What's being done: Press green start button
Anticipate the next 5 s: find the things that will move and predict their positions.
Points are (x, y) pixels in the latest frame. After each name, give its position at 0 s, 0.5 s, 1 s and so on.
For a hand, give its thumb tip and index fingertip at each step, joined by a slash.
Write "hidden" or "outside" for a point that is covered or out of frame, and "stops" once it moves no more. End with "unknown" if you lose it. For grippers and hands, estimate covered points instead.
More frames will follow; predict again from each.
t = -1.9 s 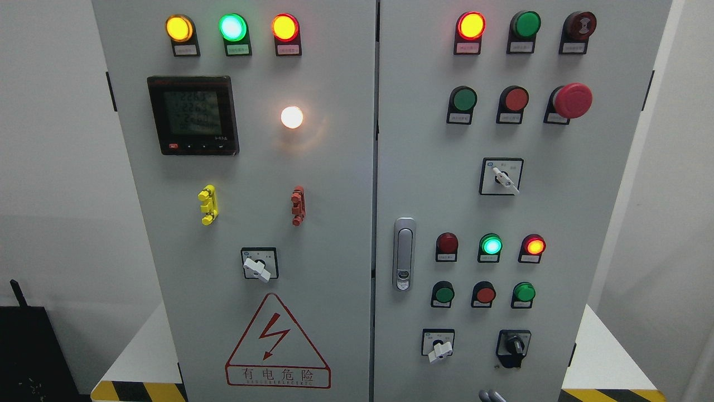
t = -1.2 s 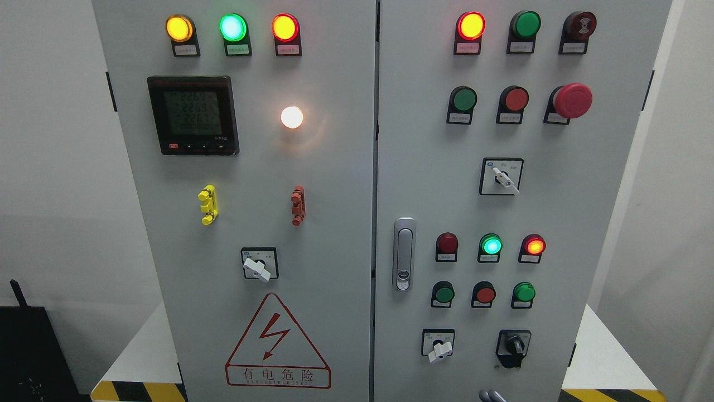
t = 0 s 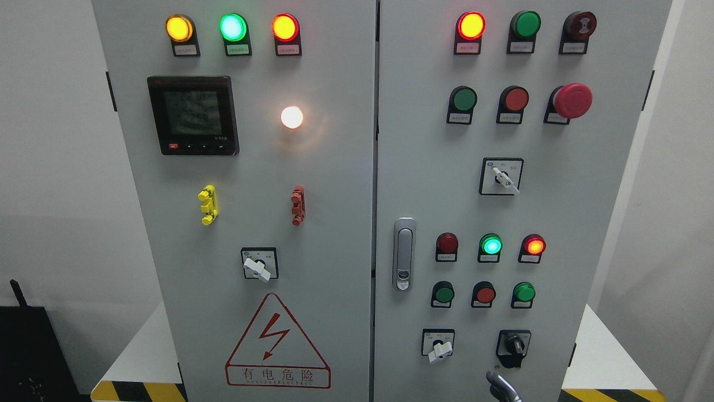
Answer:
five-fingered robot hand: (464, 401)/(491, 374) (460, 401)/(485, 365) (455, 401)/(478, 357) (448, 401)/(473, 344) (444, 392)/(465, 328) (445, 388)/(466, 325) (443, 375)/(464, 312) (438, 362)/(459, 303) (436, 357)/(454, 300) (432, 354)/(449, 297) (430, 351)/(448, 295)

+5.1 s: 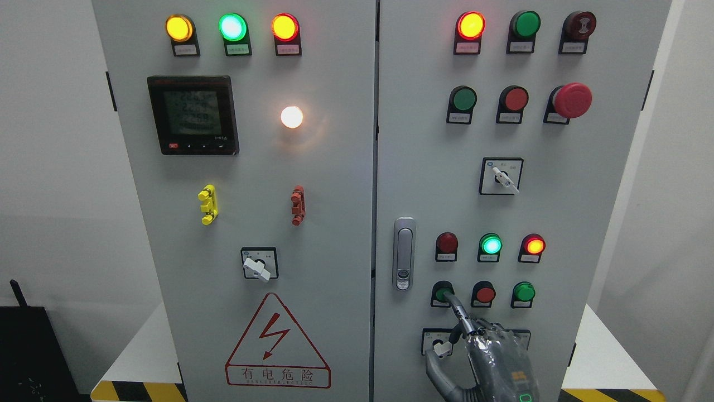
five-fingered robot hand: (430, 351)/(447, 295) (428, 349)/(444, 293) (427, 348)/(443, 293) (428, 349)/(444, 293) (430, 352)/(446, 296) (434, 355)/(448, 301) (440, 359)/(453, 306) (446, 370)/(458, 317) (456, 381)/(467, 329) (468, 391)/(479, 339) (479, 399)/(480, 344)

